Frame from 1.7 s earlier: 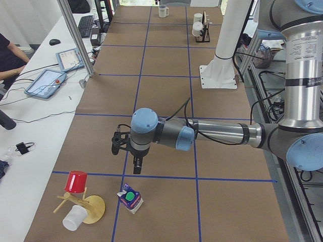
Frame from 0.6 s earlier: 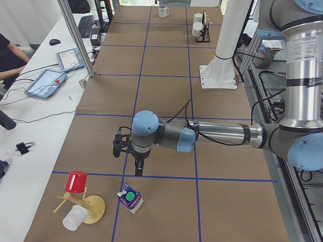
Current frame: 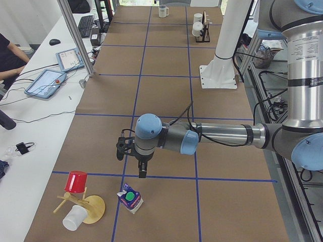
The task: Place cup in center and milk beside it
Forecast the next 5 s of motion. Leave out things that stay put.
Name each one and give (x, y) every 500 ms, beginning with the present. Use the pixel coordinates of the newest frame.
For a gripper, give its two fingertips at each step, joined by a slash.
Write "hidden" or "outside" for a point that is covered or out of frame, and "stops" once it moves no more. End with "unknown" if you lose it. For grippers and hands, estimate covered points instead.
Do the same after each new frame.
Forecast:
left gripper: (142, 177)/(143, 168) (141, 177)/(142, 168) (140, 177)/(141, 167) (139, 176)/(140, 166) (138, 175)/(139, 165) (137, 173)/(138, 164) stops

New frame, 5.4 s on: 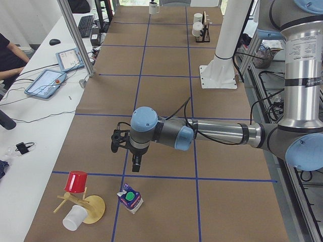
white mug: (153, 8) (138, 12) (131, 25) (131, 42) (134, 52) (137, 62) (139, 66) stops
left gripper: (135, 171)/(137, 162) (135, 171)/(137, 162) (135, 172)/(137, 163) (136, 173)/(137, 163) (136, 173)/(138, 164) (137, 174)/(138, 165) (136, 175)/(138, 166) (136, 176)/(139, 167) (135, 176)/(139, 168) (130, 188)/(137, 180) (121, 199)/(132, 189)
right gripper: (152, 4)/(153, 3) (138, 7)/(139, 5) (132, 19)/(134, 18) (132, 37)/(135, 36) (136, 47)/(138, 46) (139, 56)/(141, 55) (138, 55)/(142, 54) (136, 50)/(142, 48) (134, 44)/(143, 42) (134, 29)/(141, 26) (136, 19)/(141, 17)

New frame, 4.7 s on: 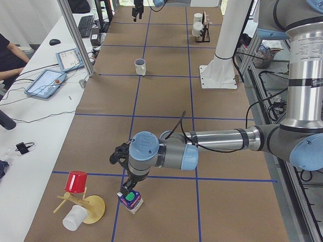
blue and white milk carton with green cap: (131, 200) (131, 200) (131, 200) (131, 200) (131, 200) (131, 200) (131, 200) (131, 199) (131, 199) (129, 195) (124, 179)
left gripper: (123, 196)/(133, 187) (119, 202)/(131, 191) (117, 204)/(129, 193) (115, 205)/(128, 194) (115, 205)/(127, 194) (116, 205)/(128, 194) (117, 206)/(130, 195) (118, 205)/(129, 195) (119, 204)/(128, 195) (117, 199)/(125, 192) (111, 181)/(119, 175)
right gripper: (135, 22)/(140, 19) (137, 17)/(141, 14) (139, 16)/(141, 14) stops

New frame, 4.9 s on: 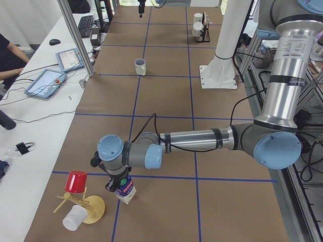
blue and white milk carton with green cap: (124, 188) (122, 148) (121, 109) (126, 89) (134, 76) (139, 70) (141, 71) stops
left gripper: (111, 191)/(119, 185) (112, 147)/(118, 142) (114, 103)/(118, 99) (122, 82)/(124, 79) (132, 68)/(133, 65) (137, 62)/(138, 59) (139, 63)/(139, 59) (140, 64)/(141, 59) (137, 65)/(138, 60) (135, 83)/(136, 77) (136, 110)/(137, 104)
right gripper: (141, 18)/(142, 15) (141, 18)/(142, 15) (141, 18)/(142, 15) (141, 18)/(142, 15) (142, 17)/(143, 14) (142, 17)/(143, 14) (142, 17)/(143, 14) (142, 17)/(143, 14) (143, 16)/(144, 13) (145, 14)/(146, 11) (147, 10)/(148, 8)

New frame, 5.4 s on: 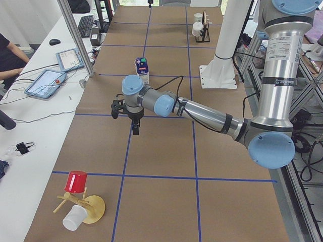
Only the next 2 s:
left gripper: (136, 135)/(137, 128) (137, 156)/(138, 148) (136, 166)/(138, 157) (136, 175)/(137, 165) (135, 183)/(136, 172)

